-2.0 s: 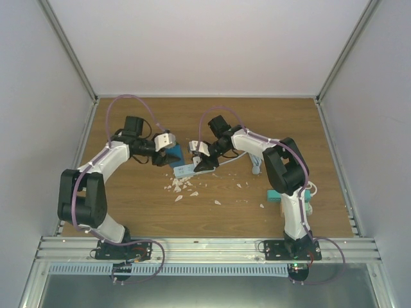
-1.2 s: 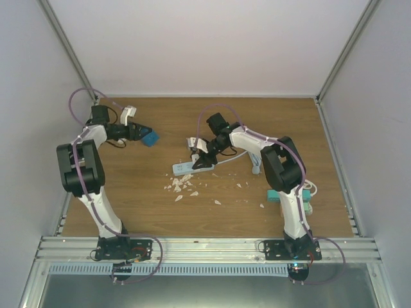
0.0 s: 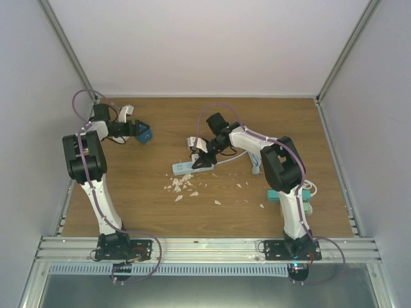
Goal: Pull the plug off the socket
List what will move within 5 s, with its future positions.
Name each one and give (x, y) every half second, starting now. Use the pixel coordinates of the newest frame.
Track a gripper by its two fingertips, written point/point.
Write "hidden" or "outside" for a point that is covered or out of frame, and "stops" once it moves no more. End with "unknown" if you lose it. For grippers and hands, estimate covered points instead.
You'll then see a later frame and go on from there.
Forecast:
robot's left gripper: (139, 128)/(149, 127) (137, 120)/(149, 125) (158, 132)/(166, 144) (185, 150)/(188, 167) (195, 155)/(196, 172) (197, 158)/(198, 170) (196, 159)/(197, 169) (194, 161)/(195, 172) stops
robot's right gripper: (193, 168)/(192, 158) (195, 169)/(193, 155) (206, 171)/(205, 153) (212, 171)/(210, 155) (210, 170)/(208, 159) (209, 170)/(209, 161) (208, 172)/(207, 164) (207, 174)/(206, 165) stops

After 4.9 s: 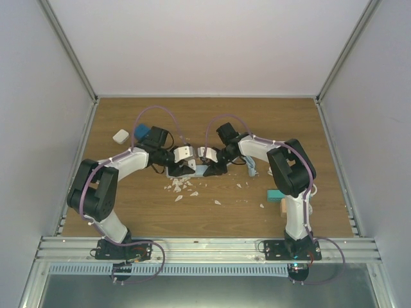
white charger plug: (191, 166) (188, 164) (191, 165) (190, 166) (189, 167) (189, 167) (189, 168) (188, 168) (190, 168) (188, 161) (168, 145)
robot's left gripper: (193, 161)/(195, 172) (189, 159)/(191, 169) (194, 160)/(195, 171) (188, 155)/(190, 172) (189, 159)/(191, 176) (192, 163)/(193, 175) (192, 162)/(193, 175) (190, 164)/(192, 175) (193, 165)/(194, 176) (191, 158)/(192, 169) (171, 143)/(174, 153)

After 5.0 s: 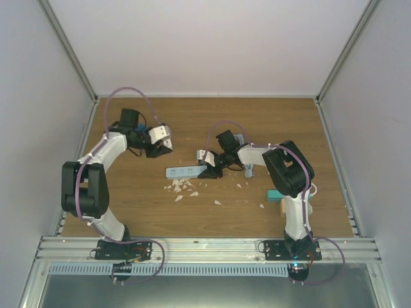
white charger plug: (167, 144) (133, 145) (119, 153) stops
light blue power strip: (186, 172) (186, 172) (186, 171) (186, 171) (187, 169) (187, 167) (187, 167) (187, 167) (189, 167) (199, 162) (225, 150)
robot's left gripper: (168, 140)/(171, 151) (129, 144)/(134, 153) (117, 149)/(122, 156) (117, 148)/(122, 156) (118, 146)/(127, 159) (120, 129)/(129, 144) (146, 132)/(151, 149) (165, 136)/(169, 153) (164, 135)/(168, 152) (164, 131)/(169, 148) (170, 128)/(175, 145)
robot's right gripper: (199, 177)/(198, 168) (199, 177)/(198, 168) (199, 176)/(198, 167) (199, 175)/(198, 167) (199, 173)/(199, 162) (202, 162)/(201, 147) (233, 146)/(228, 130) (244, 156)/(235, 143) (244, 155)/(238, 148) (251, 147)/(250, 144) (280, 144)/(280, 141)

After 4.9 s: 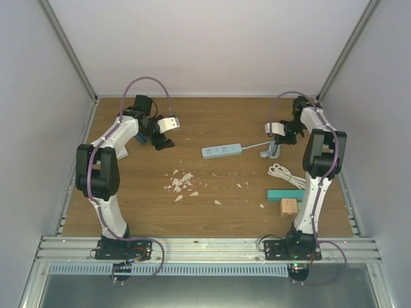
light blue power strip: (222, 151) (244, 144) (246, 143) (246, 143) (246, 143) (246, 143) (246, 143) (246, 143) (248, 143) (252, 143) (253, 142)
teal power strip: (288, 195) (288, 195) (288, 195) (288, 195) (288, 195) (278, 193) (278, 193) (278, 193) (273, 190) (244, 185) (225, 181)
orange cube adapter: (289, 207) (289, 207) (289, 207) (289, 207) (289, 207) (282, 204) (282, 204) (282, 204) (274, 202) (246, 195) (227, 188)
light green plug: (303, 207) (303, 207) (303, 207) (303, 207) (303, 207) (295, 200) (295, 200) (295, 200) (287, 200) (259, 194) (240, 188)
robot's left gripper: (169, 129)/(174, 146) (174, 128)/(179, 145) (175, 130)/(180, 147) (175, 135)/(180, 152) (178, 141)/(182, 158) (206, 154)/(207, 172) (250, 184)/(249, 203) (264, 191)/(266, 204) (258, 188)/(259, 194) (227, 181)/(228, 186) (209, 179)/(210, 183)
robot's right gripper: (277, 144)/(276, 141) (300, 145)/(301, 136) (299, 149)/(305, 135) (287, 166)/(292, 151) (274, 176)/(276, 168) (263, 162)/(265, 158) (267, 156)/(271, 154) (275, 154)/(278, 152) (283, 156)/(287, 154) (283, 159)/(294, 153) (283, 153)/(293, 140)

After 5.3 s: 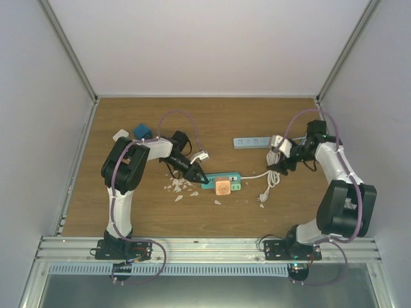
teal power strip: (221, 180) (219, 182) (218, 183) (216, 182) (206, 184) (195, 182) (189, 181) stops
orange cube adapter: (222, 186) (221, 186) (219, 185) (216, 182) (205, 181) (194, 179) (187, 176) stops
light green plug: (236, 186) (234, 185) (232, 184) (229, 181) (219, 181) (207, 179) (200, 177) (200, 178) (200, 178) hidden (200, 178)
robot's left gripper: (207, 180)/(208, 182) (205, 183)/(205, 184) (204, 184)/(205, 185) (200, 181)/(202, 182) (186, 160)/(191, 168) (186, 149)/(190, 162) (185, 151)/(187, 166) (199, 159)/(199, 176) (209, 169)/(208, 185) (205, 172)/(204, 186) (204, 173)/(204, 182)
robot's right gripper: (267, 168)/(272, 148) (247, 188)/(245, 168) (237, 193)/(234, 174) (232, 186)/(231, 175) (223, 188)/(221, 177) (214, 185)/(214, 175) (203, 187)/(203, 172) (210, 179)/(212, 163) (225, 167)/(229, 152) (227, 168)/(232, 153) (228, 169)/(233, 155)

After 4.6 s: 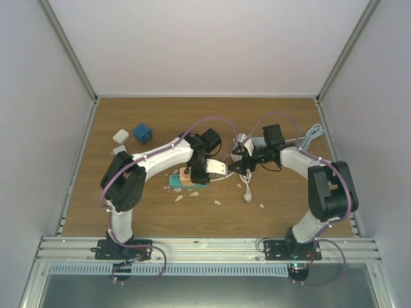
light green plug: hidden (200, 178) (201, 177) (201, 177) (201, 176) (193, 168) (178, 152) (142, 154) (123, 163) stops
robot's left gripper: (205, 172)/(205, 184) (203, 174)/(203, 183) (203, 175)/(203, 181) (203, 173)/(203, 179) (203, 174)/(203, 180) (203, 170)/(203, 176) (184, 147)/(186, 153) (140, 150)/(144, 153) (119, 161)/(123, 161) (120, 162)/(124, 162) (112, 156)/(123, 156)
robot's right gripper: (228, 168)/(233, 153) (228, 169)/(233, 155) (228, 168)/(234, 154) (227, 169)/(233, 155) (224, 177)/(226, 165) (220, 177)/(221, 169) (219, 174)/(221, 166) (218, 171)/(219, 163) (219, 171)/(219, 163) (219, 173)/(220, 163) (220, 176)/(220, 162)

